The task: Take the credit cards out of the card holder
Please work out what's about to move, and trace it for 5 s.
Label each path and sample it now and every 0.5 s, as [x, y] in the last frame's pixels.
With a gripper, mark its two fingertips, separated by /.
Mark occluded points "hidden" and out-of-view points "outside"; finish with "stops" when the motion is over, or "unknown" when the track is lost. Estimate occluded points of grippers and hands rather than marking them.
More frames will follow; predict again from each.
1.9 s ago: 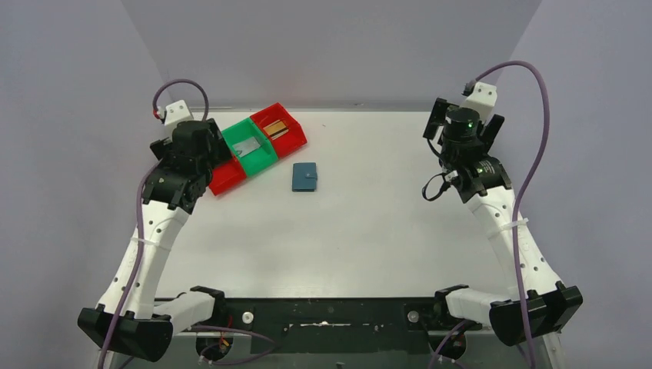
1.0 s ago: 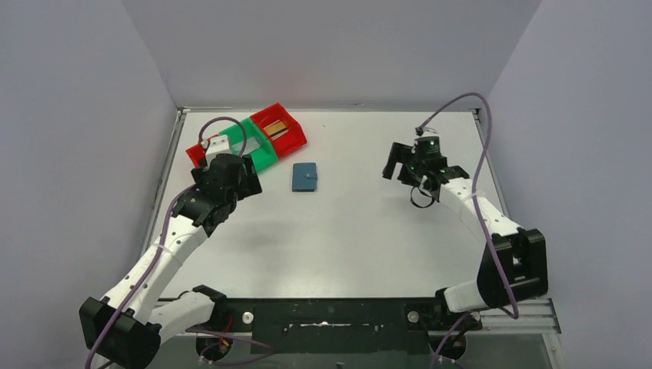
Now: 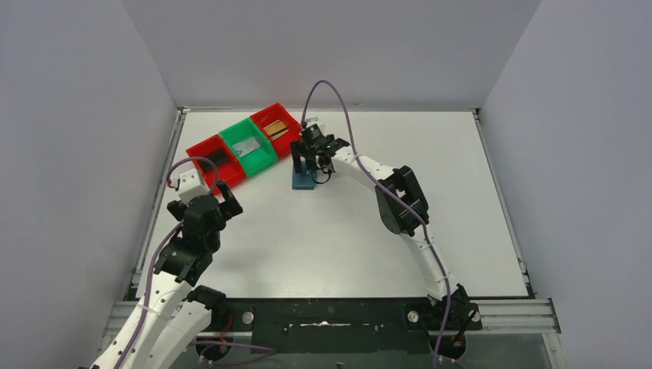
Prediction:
blue card holder: [305, 176] [312, 211] [318, 246] [320, 254] stops
red and green three-bin tray with cards: [247, 149] [247, 149] [247, 149] [247, 149] [247, 149] [247, 149] [256, 155] [275, 168] [299, 180] [316, 187] [319, 188]
left gripper: [187, 194]/[222, 181] [194, 187]/[229, 178] [200, 180]/[237, 174] [219, 139]/[257, 133] [248, 136]/[276, 131] [267, 141]/[287, 137] [282, 159]/[300, 154] [303, 179]/[322, 174] [329, 193]/[348, 189] [345, 200]/[363, 197] [345, 199]/[363, 196]
right gripper: [297, 172]/[313, 171] [308, 197]/[335, 196] [318, 222]/[358, 220] [357, 210]/[403, 215] [369, 215]/[415, 221] [374, 219]/[421, 225] [372, 222]/[418, 227] [371, 221]/[417, 228] [379, 218]/[424, 229] [390, 216]/[436, 231] [393, 215]/[439, 232]

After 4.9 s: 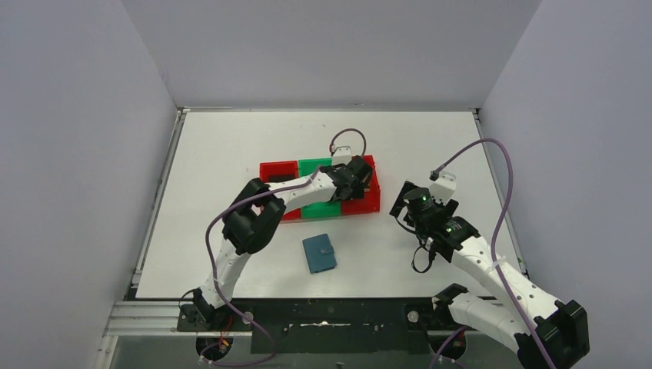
left gripper: [345, 200]/[364, 197] [341, 194]/[360, 192] [341, 195]/[360, 193] [297, 178]/[335, 176] [205, 167]/[237, 156] [189, 176]/[219, 164] [188, 181]/[217, 168] stops
right gripper: [393, 215]/[439, 231] [392, 217]/[437, 232] [389, 217]/[433, 231] [372, 212]/[407, 222] [314, 195]/[337, 198] [305, 191]/[324, 192] [309, 189]/[326, 190] [309, 192]/[324, 191] [306, 190]/[321, 190] [307, 191]/[322, 191] [310, 196]/[326, 195]

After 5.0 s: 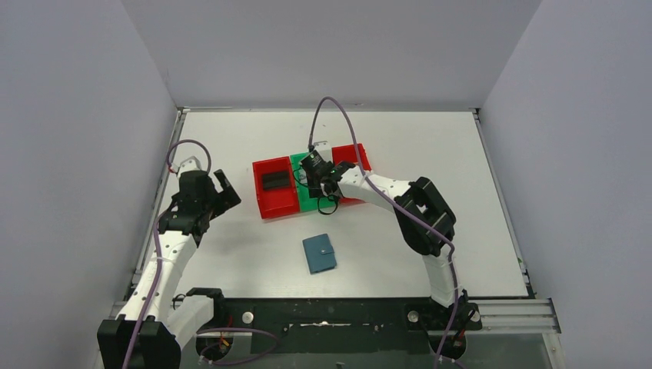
red and green three-bin tray with cards: [313, 181] [321, 188] stops
left gripper: [191, 181]/[219, 169] [212, 180]/[233, 169] [209, 179]/[230, 168] [208, 181]/[228, 171] [205, 188]/[223, 177] [209, 189]/[227, 180] [212, 190]/[231, 180] stops
right gripper: [311, 197]/[326, 196] [316, 206]/[331, 205] [313, 214]/[337, 213] [312, 231]/[341, 231] [311, 253]/[336, 255] [306, 251]/[325, 256] [305, 255]/[322, 260] [308, 256]/[323, 262] [307, 257]/[323, 264] [304, 259]/[320, 266] [321, 254]/[329, 260]

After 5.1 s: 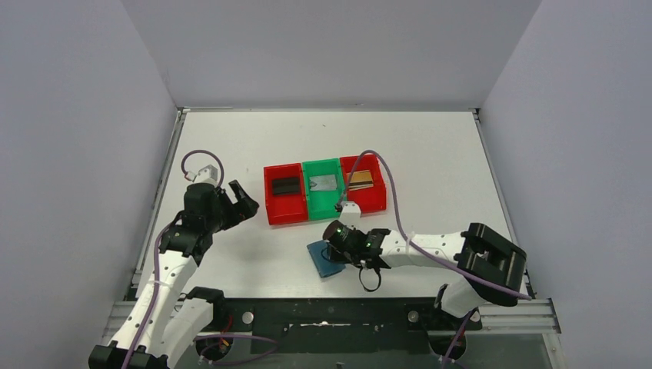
left gripper: [214, 191]/[232, 181] [226, 191]/[243, 182] [316, 247]/[314, 220] [319, 253]/[319, 243] [320, 255]/[320, 251] [319, 255]/[319, 251] [316, 258]/[316, 254] stops

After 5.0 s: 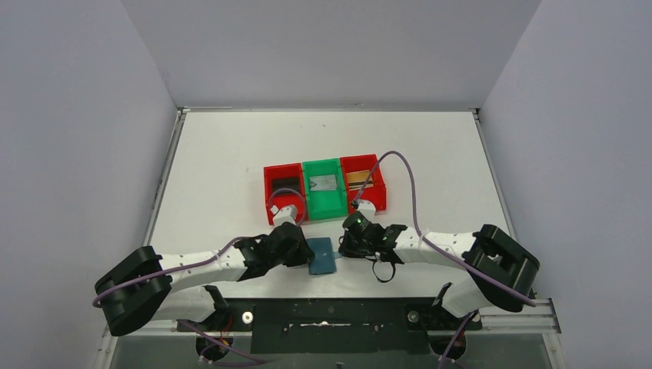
left gripper: [313, 258]/[313, 254] [308, 251]/[298, 227] [292, 245]/[273, 221] [308, 250]/[294, 223] [323, 249]/[311, 220] [326, 250]/[315, 220] stops
right gripper: [338, 251]/[341, 255] [333, 238]/[336, 243] [320, 236]/[324, 241] [350, 249]/[353, 253] [356, 252]/[359, 256] stops

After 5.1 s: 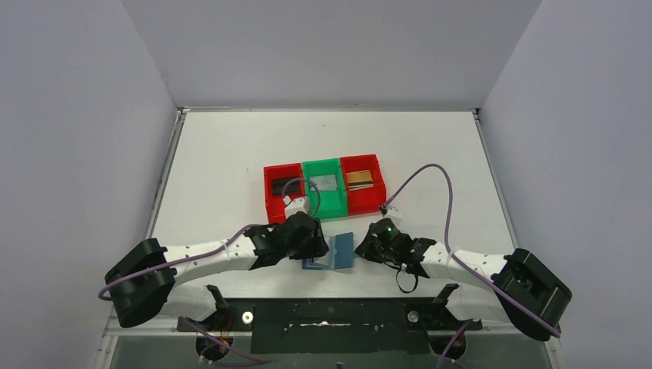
blue card holder: [328, 252] [328, 252] [328, 252] [328, 252] [328, 252] [328, 252] [333, 252] [342, 251] stops
left gripper: [327, 251]/[319, 221] [328, 253]/[324, 227] [329, 255]/[326, 228] [332, 257]/[327, 226] [339, 255]/[332, 224] [347, 254]/[338, 222] [357, 252]/[346, 220] [370, 246]/[361, 215] [376, 244]/[369, 215] [370, 242]/[364, 215] [358, 236]/[351, 210]
right gripper: [356, 251]/[359, 255] [356, 251]/[359, 255] [356, 251]/[359, 255] [356, 251]/[359, 255] [356, 249]/[359, 254] [356, 248]/[359, 253] [363, 244]/[366, 250] [380, 239]/[383, 247] [389, 239]/[392, 248] [383, 239]/[387, 248] [369, 239]/[373, 248]

